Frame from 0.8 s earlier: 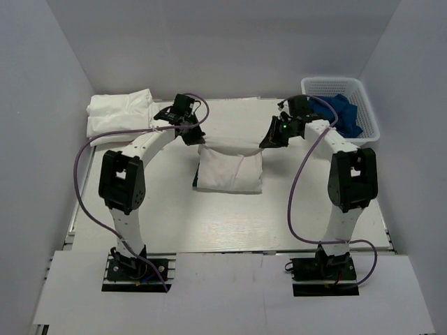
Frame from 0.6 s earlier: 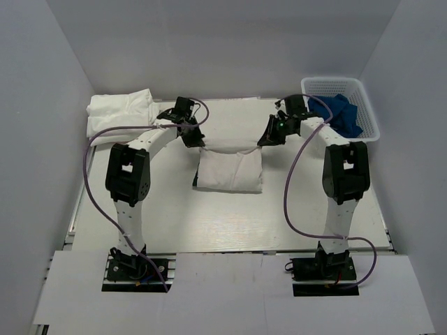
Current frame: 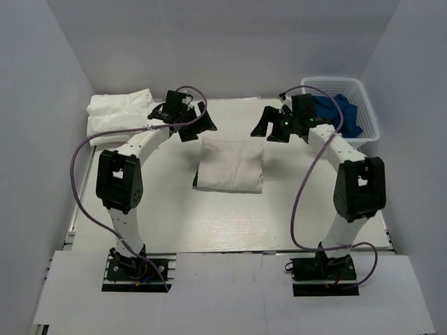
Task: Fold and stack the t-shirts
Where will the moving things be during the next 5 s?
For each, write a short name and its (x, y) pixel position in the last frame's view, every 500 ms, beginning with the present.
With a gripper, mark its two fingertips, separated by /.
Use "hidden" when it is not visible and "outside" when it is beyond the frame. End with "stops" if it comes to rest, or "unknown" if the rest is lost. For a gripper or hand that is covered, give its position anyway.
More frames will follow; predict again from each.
folded white t-shirt: (230, 165) (230, 165) (230, 164) (230, 164) (230, 164) (230, 165) (234, 165) (232, 163) (206, 143) (162, 109) (136, 101)
robot's left gripper: (199, 137)/(216, 129) (213, 146)/(227, 138) (209, 142)/(225, 135) (212, 174)/(228, 167) (207, 176)/(223, 170) (201, 149)/(220, 145) (204, 163)/(220, 160) (215, 162)/(215, 162) (194, 132)/(195, 132) (154, 93)/(155, 93) (126, 85)/(127, 85)
robot's right gripper: (251, 135)/(266, 139) (239, 147)/(251, 152) (241, 138)/(253, 141) (241, 176)/(251, 180) (248, 175)/(259, 179) (253, 163)/(264, 161) (258, 173)/(270, 170) (260, 174)/(274, 171) (262, 173)/(276, 170) (261, 171)/(275, 168) (259, 167)/(272, 165)

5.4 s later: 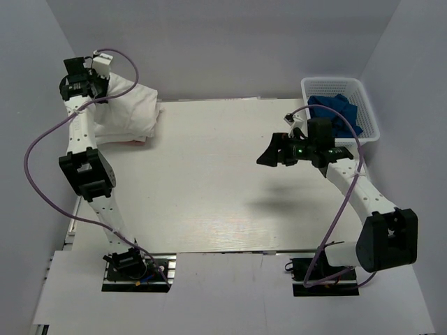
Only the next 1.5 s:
folded white t-shirt: (126, 106) (122, 112) stops
robot's left gripper: (105, 95)/(106, 95) (84, 103)/(105, 105) (94, 92)/(114, 86) (159, 163)/(178, 158)
robot's right gripper: (257, 160)/(271, 159) (254, 157)/(267, 157) (257, 154)/(271, 154) (269, 180)/(285, 180)

